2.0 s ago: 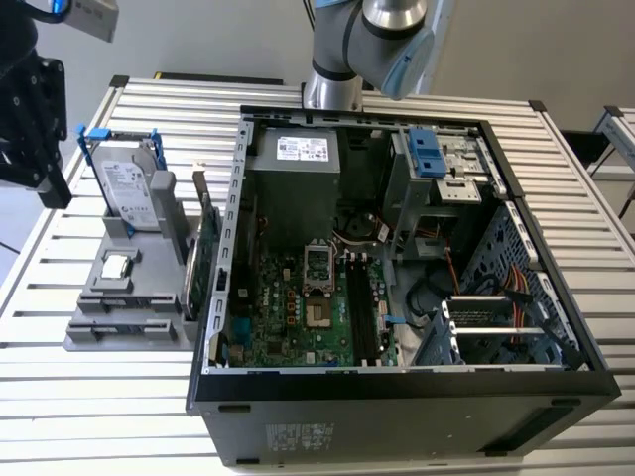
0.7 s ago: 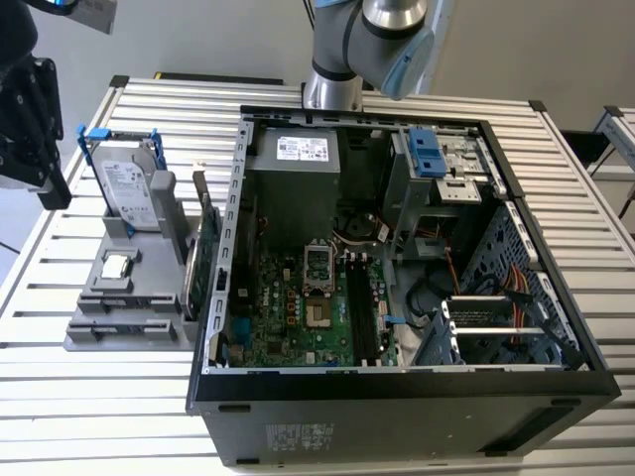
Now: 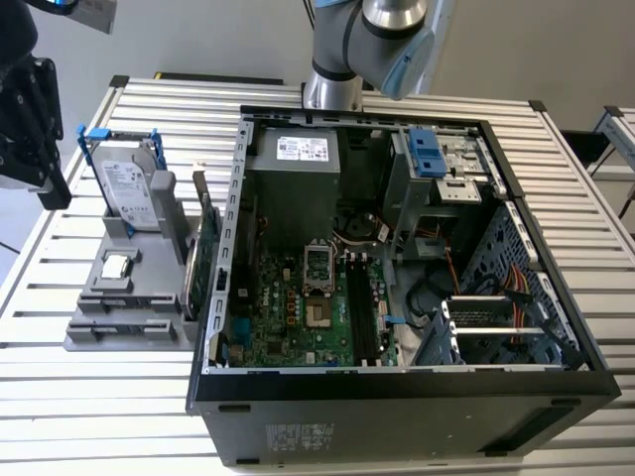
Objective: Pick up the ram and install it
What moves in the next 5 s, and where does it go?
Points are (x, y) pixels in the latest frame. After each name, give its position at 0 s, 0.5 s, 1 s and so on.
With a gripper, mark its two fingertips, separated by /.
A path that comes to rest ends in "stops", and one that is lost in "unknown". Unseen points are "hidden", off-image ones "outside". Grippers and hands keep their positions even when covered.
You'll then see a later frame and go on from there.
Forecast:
black robot gripper: (57, 207)/(59, 204) (54, 214)/(61, 196) (52, 220)/(63, 190) (50, 225)/(65, 183) (50, 225)/(66, 183) (50, 225)/(67, 184) (51, 226)/(69, 184) (53, 227)/(71, 185) (55, 228)/(73, 187) stops

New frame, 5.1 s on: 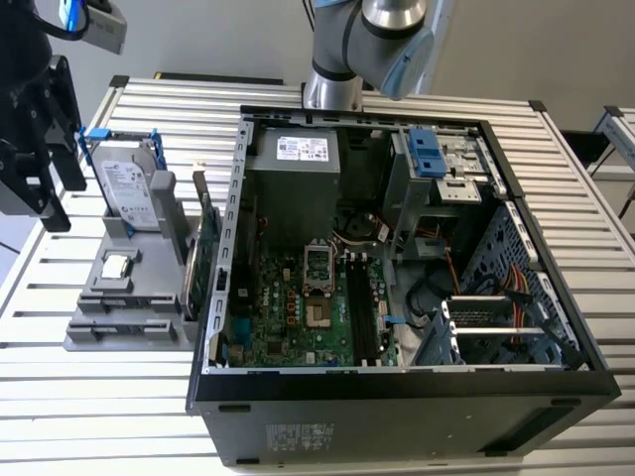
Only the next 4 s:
black robot gripper: (58, 230)/(76, 189) (59, 232)/(77, 191) (61, 233)/(79, 193) (62, 235)/(80, 195) (63, 237)/(81, 197) (65, 239)/(82, 199) (66, 241)/(83, 201) (68, 243)/(85, 204) (70, 246)/(87, 206)

